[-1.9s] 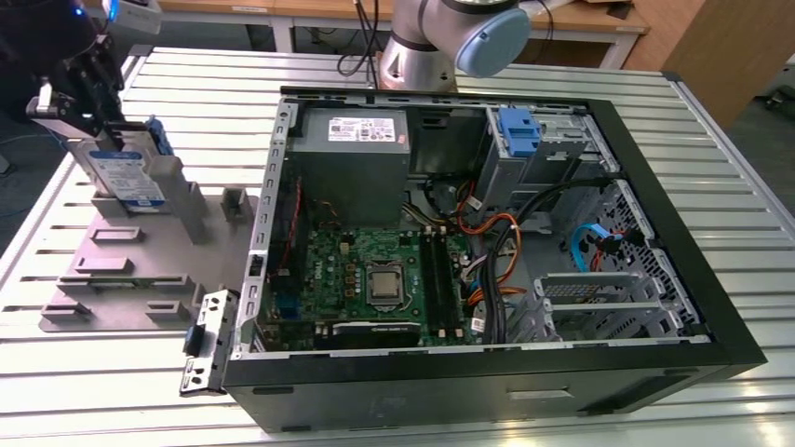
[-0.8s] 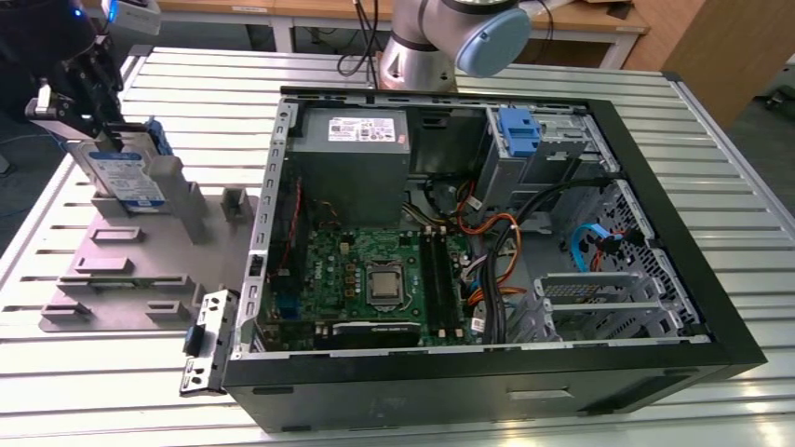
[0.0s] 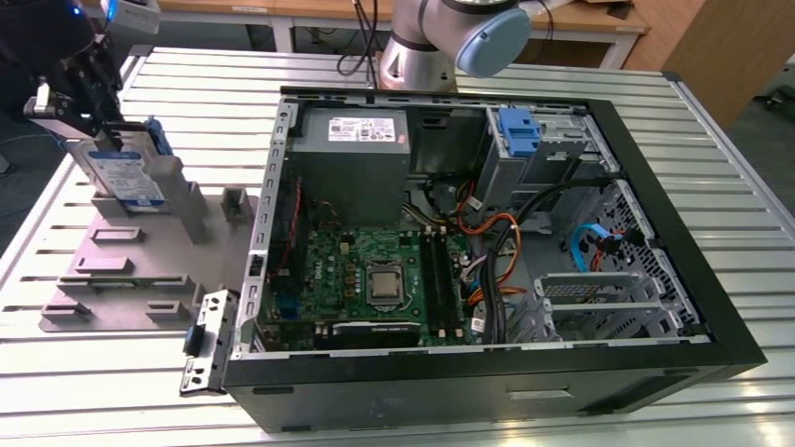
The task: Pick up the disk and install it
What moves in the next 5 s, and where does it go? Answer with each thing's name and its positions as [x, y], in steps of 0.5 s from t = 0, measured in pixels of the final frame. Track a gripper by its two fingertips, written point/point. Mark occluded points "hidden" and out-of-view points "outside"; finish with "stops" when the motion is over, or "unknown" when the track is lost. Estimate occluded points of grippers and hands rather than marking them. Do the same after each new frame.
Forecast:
hard disk in blue caddy: [124, 170] [119, 162] [115, 156] [115, 155] [114, 154] [113, 153] [110, 147] [106, 140] [103, 134] stops
black robot gripper: [111, 150]/[116, 139] [104, 140]/[109, 129] [100, 134]/[105, 123] [100, 133]/[105, 121] [99, 132]/[104, 120] [98, 131]/[103, 119] [94, 124]/[99, 112] [88, 115]/[93, 104] [84, 107]/[89, 96] [81, 103]/[86, 92] [80, 102]/[84, 91]

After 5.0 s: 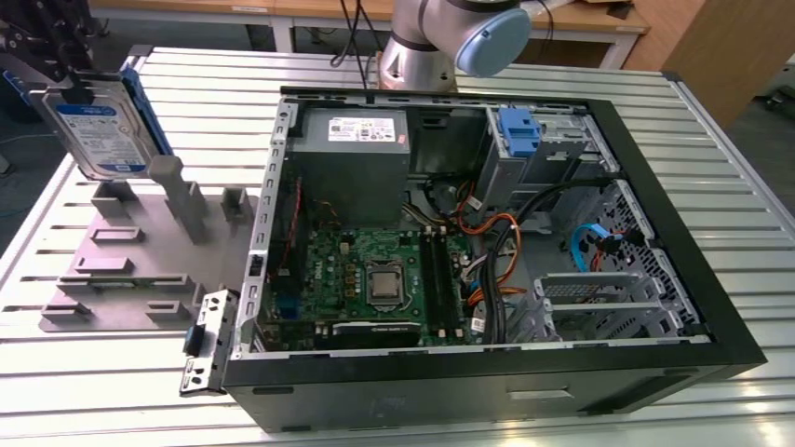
hard disk in blue caddy: [101, 129] [99, 126] [97, 122] [96, 119] [95, 115] [93, 112] [92, 108] [91, 107] stops
black robot gripper: [80, 102]/[84, 91] [77, 98]/[82, 87] [75, 95]/[80, 84] [72, 91]/[77, 80] [69, 86]/[74, 75] [66, 82]/[71, 70] [63, 77]/[68, 66] [63, 76]/[68, 65] [61, 75]/[66, 64] stops

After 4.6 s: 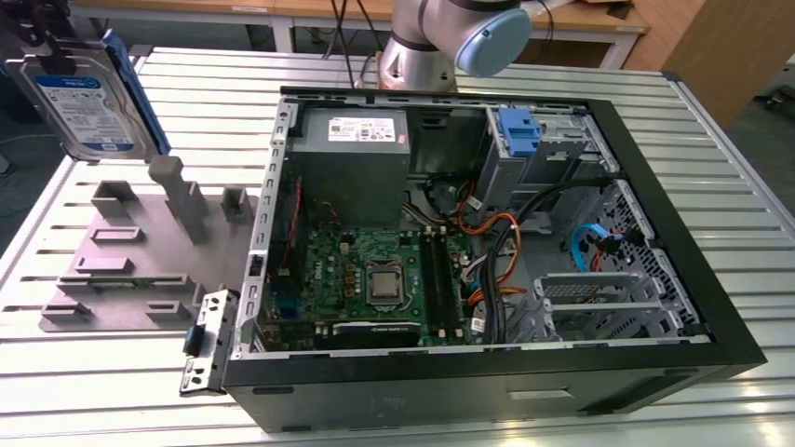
hard disk in blue caddy: [89, 104] [88, 102] [87, 100] [87, 98] [86, 97] [85, 95] [84, 93] stops
black robot gripper: [60, 73]/[65, 62] [58, 70]/[63, 59] [56, 68]/[61, 56] [55, 66]/[60, 55] [54, 64]/[59, 53] [53, 63]/[58, 52] [52, 61]/[57, 50] stops

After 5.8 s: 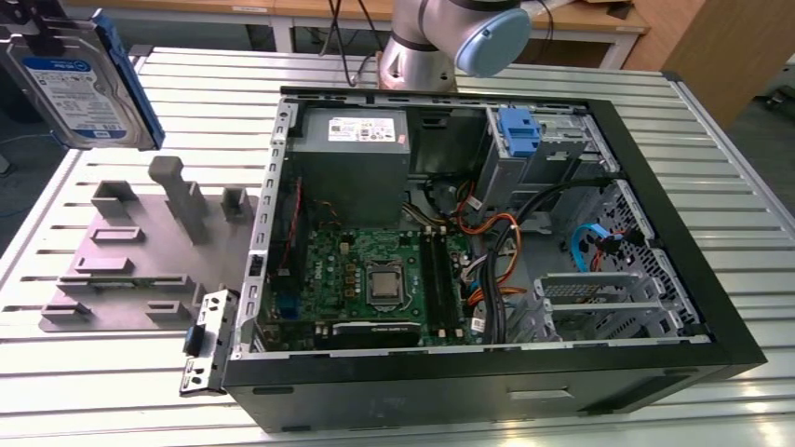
hard disk in blue caddy: [81, 88] [81, 88] [80, 87] [78, 83] [75, 77] [72, 71] [71, 69] [70, 66] [69, 64] stops
black robot gripper: [48, 55]/[53, 43] [48, 55]/[53, 43] [48, 54]/[53, 42] [44, 48]/[49, 37] [39, 41]/[44, 30] [35, 34]/[40, 22] [33, 31]/[38, 20] [31, 29]/[36, 18] [30, 27]/[35, 15] stops

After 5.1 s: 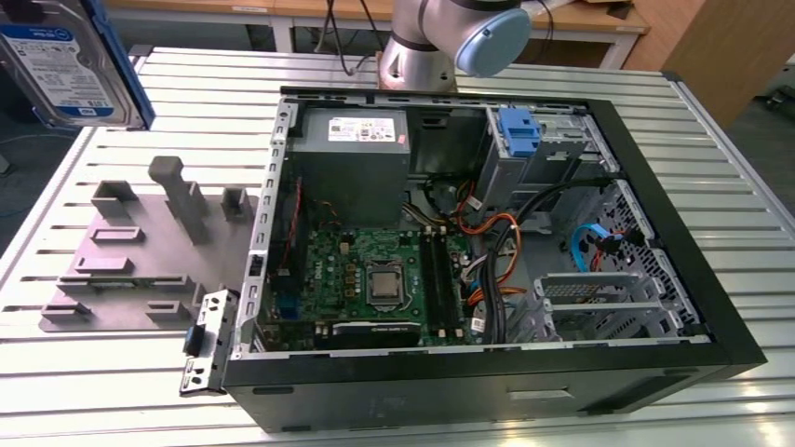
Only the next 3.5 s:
hard disk in blue caddy: [66, 60] [64, 57] [61, 51] [57, 42] [56, 40] [56, 40] [60, 40] [66, 41]

